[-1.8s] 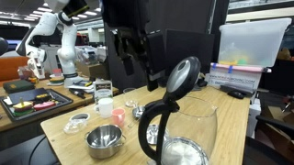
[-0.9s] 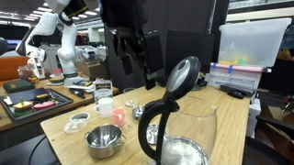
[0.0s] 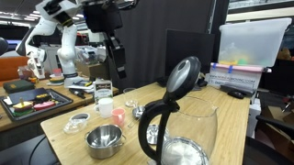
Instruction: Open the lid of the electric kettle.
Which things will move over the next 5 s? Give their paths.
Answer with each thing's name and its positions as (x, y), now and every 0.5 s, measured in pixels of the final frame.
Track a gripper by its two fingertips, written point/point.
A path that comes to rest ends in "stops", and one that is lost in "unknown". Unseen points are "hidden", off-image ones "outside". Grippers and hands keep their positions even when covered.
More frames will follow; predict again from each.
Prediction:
black and silver kettle lid: (183, 78) (183, 78) (183, 78) (183, 78) (183, 78) (183, 78) (183, 78) (183, 78) (183, 79) (187, 89) (193, 103)
black robot gripper: (123, 77)/(120, 76) (120, 80)/(118, 79) (121, 81)/(119, 79) (120, 83)/(118, 82) (119, 85)/(117, 83) stops

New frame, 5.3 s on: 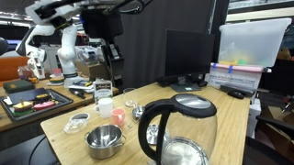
black robot gripper: (119, 85)/(117, 83) (119, 85)/(117, 83) (119, 85)/(117, 83) (119, 85)/(117, 83) (119, 85)/(117, 83) (119, 85)/(117, 83) (133, 87)/(131, 85) (148, 88)/(146, 87) (152, 87)/(150, 85) (150, 89)/(149, 87) (141, 105)/(141, 103)

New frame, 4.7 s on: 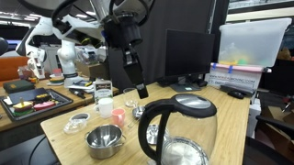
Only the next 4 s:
black and silver kettle lid: (193, 104) (193, 104) (193, 104) (194, 104) (194, 104) (190, 93) (184, 79) stops
black robot gripper: (144, 98)/(143, 96) (138, 110)/(139, 108) (141, 107)/(142, 104) (143, 106)/(144, 104) (145, 106)/(146, 104) (142, 112)/(142, 110) (134, 113)/(135, 110) (129, 98)/(129, 96) (123, 84)/(122, 82)

